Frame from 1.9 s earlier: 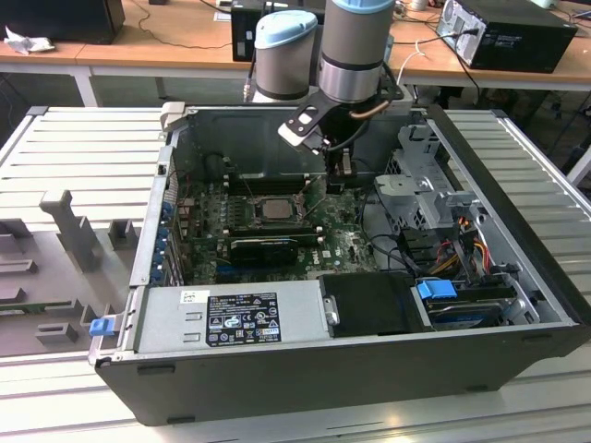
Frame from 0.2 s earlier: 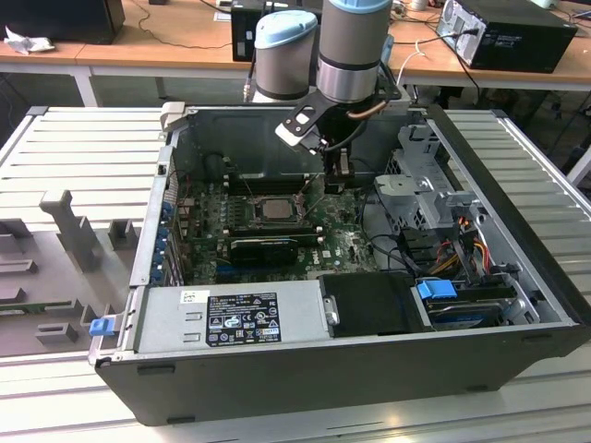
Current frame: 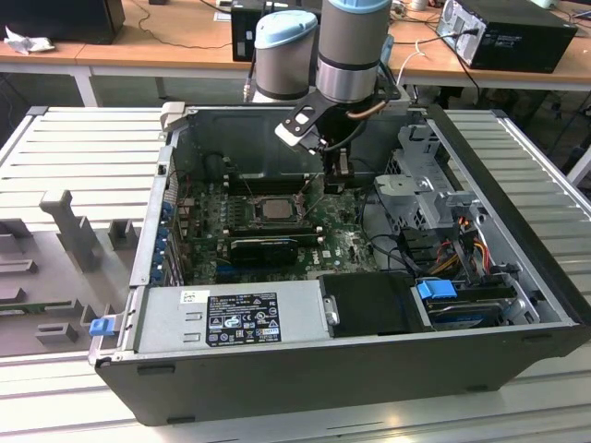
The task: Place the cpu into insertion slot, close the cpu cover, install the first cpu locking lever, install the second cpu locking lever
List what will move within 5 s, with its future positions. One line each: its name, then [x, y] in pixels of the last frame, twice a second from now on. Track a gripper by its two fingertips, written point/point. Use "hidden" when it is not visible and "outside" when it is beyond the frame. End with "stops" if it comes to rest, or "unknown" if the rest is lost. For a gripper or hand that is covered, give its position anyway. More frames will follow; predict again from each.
first metal cpu locking lever: [314, 205] [313, 205] [313, 205] [312, 204] [311, 204] [311, 203] [310, 203] [310, 202] [309, 202] [307, 201] [302, 203]
gripper: [329, 193]/[329, 193] [329, 193]/[329, 193] [328, 193]/[328, 193] [327, 193]/[327, 193] [326, 193]/[326, 193] [325, 193]/[325, 193] [324, 193]/[324, 193] [323, 193]/[323, 193] [321, 193]/[321, 193] [319, 193]/[319, 193] [316, 193]/[316, 193]

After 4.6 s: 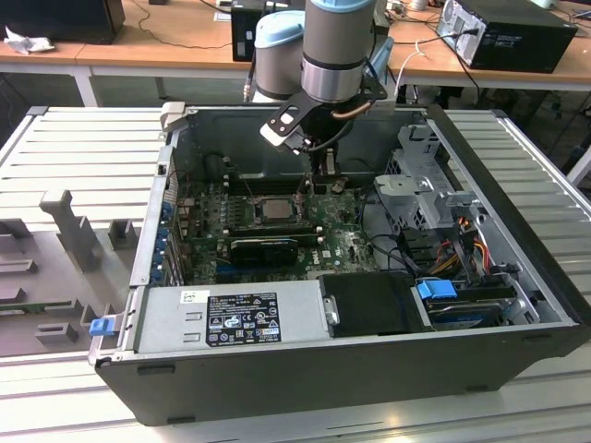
first metal cpu locking lever: [307, 201] [301, 203] [296, 204] [290, 206] [284, 208] [282, 211] [280, 213] stops
gripper: [319, 193]/[319, 193] [315, 193]/[315, 193] [305, 194]/[305, 194] [302, 197]/[302, 196] [291, 198]/[291, 198] [283, 198]/[283, 198] [278, 198]/[278, 198] [277, 198]/[277, 197] [278, 192]/[278, 192] [278, 183]/[278, 182] [278, 178]/[278, 178]

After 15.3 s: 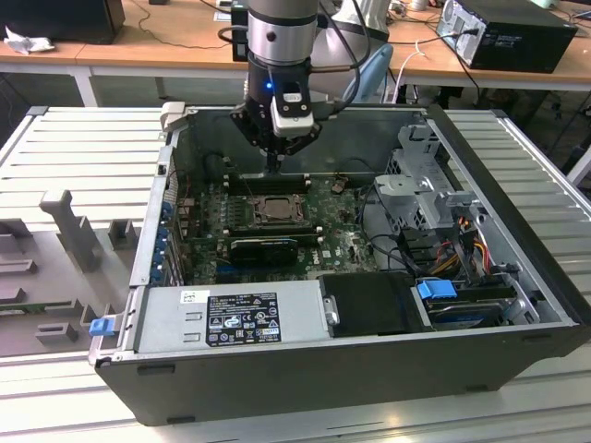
gripper: [273, 171]/[273, 171] [273, 171]/[273, 171] [273, 171]/[273, 171] [273, 171]/[272, 171] [272, 172]/[272, 172] [272, 172]/[271, 172] [268, 172]/[267, 172] [250, 174]/[250, 174] [248, 178]/[248, 178] [236, 181]/[236, 181] [233, 183]/[233, 183]

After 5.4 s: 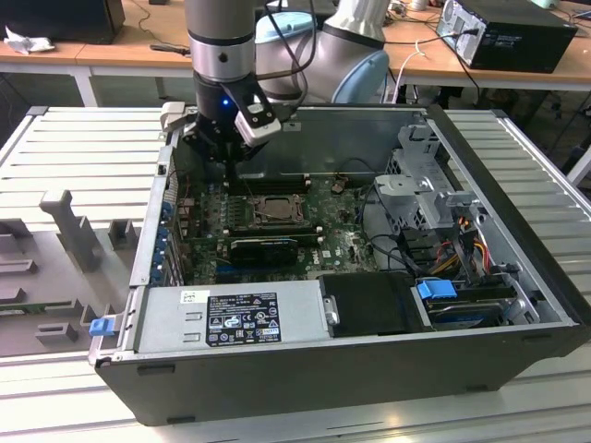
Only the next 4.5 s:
second metal cpu locking lever: [245, 182] [245, 182] [245, 182] [246, 181] [247, 181] [254, 182] [265, 185] [273, 187] stops
gripper: [231, 180]/[231, 180] [231, 178]/[230, 178] [231, 178]/[230, 178] [231, 176]/[230, 176] [233, 175]/[233, 175] [240, 175]/[240, 175] [250, 175]/[250, 175] [261, 176]/[261, 176] [266, 177]/[266, 177] [266, 173]/[266, 173]

